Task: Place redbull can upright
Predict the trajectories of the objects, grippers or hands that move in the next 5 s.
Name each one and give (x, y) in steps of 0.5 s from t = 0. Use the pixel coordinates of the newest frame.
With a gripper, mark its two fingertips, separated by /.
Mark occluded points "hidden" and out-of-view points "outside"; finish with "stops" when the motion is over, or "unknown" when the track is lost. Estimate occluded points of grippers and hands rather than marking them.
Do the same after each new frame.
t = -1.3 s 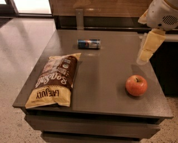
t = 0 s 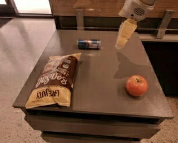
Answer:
robot gripper: (118, 48)/(119, 15) (111, 44)/(111, 13) (103, 43)/(102, 13) (97, 44)/(96, 15) (93, 46)/(93, 18) (91, 48)/(90, 21) (89, 50)/(89, 24) (87, 53)/(87, 27) (86, 54)/(86, 29) (85, 54)/(85, 30) (83, 55)/(84, 31)

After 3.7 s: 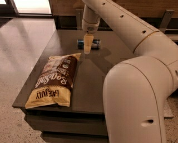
Red Bull can: (89, 44) (89, 44) (89, 44) (89, 44) (89, 44) (89, 44) (89, 42) (87, 38) (86, 35) (85, 34) (84, 33)
robot gripper: (87, 53)/(87, 28) (85, 54)/(86, 30) (84, 55)/(85, 31) (83, 54)/(84, 32) (84, 52)/(84, 36) (84, 49)/(84, 40) (83, 46)/(84, 39) (82, 42)/(83, 35) (81, 38)/(81, 31) (79, 35)/(80, 29) (78, 33)/(79, 27)

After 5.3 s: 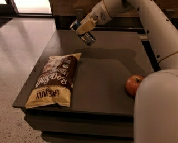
Red Bull can: (83, 33) (81, 33) (80, 34) (79, 34) (80, 34) (81, 34) (81, 35) (82, 35) (84, 36) (86, 37) (86, 38)
robot gripper: (77, 33)/(78, 27) (75, 33)/(76, 26) (74, 33)/(75, 26) (75, 33)/(76, 26) (76, 33)/(78, 27) (77, 34)/(79, 27) (78, 34)/(79, 28) (79, 34)/(80, 28) (82, 36)/(83, 29) (84, 37)/(85, 30) (84, 38)/(85, 31)

